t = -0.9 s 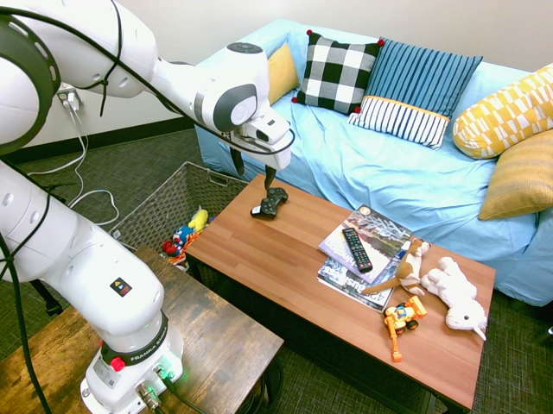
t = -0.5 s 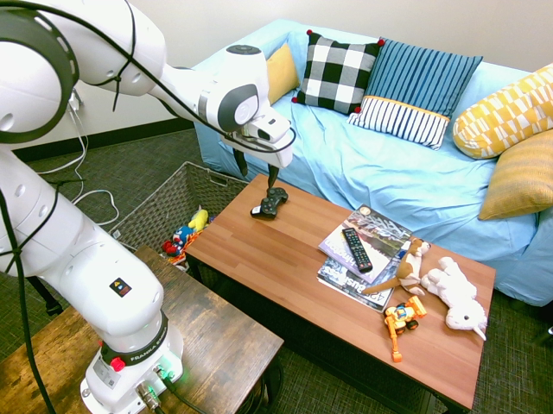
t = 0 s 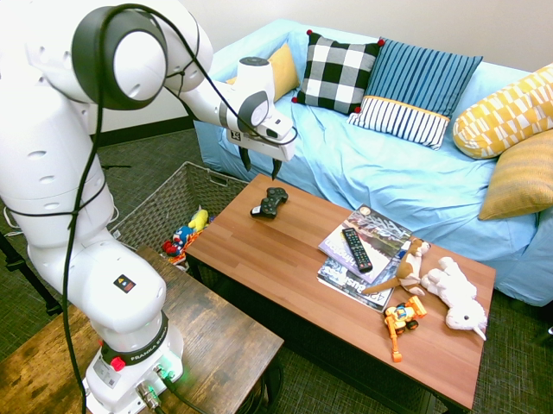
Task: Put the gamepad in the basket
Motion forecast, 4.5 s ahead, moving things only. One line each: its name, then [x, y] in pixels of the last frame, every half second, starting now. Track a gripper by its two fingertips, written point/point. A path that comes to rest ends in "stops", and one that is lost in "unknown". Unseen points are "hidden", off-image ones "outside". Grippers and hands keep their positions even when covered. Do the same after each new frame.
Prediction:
black gamepad: [270, 203] [270, 203] [270, 203] [270, 203] [269, 203] [267, 200] [263, 189] [220, 169] [190, 181] [180, 192]
gripper: [274, 177]/[251, 168] [272, 191]/[251, 183] [278, 204]/[259, 195] [281, 207]/[263, 199] [281, 209]/[263, 201] [277, 209]/[266, 204] [277, 198]/[266, 192] [228, 170]/[216, 166] [197, 185]/[185, 181] [186, 201]/[174, 198]

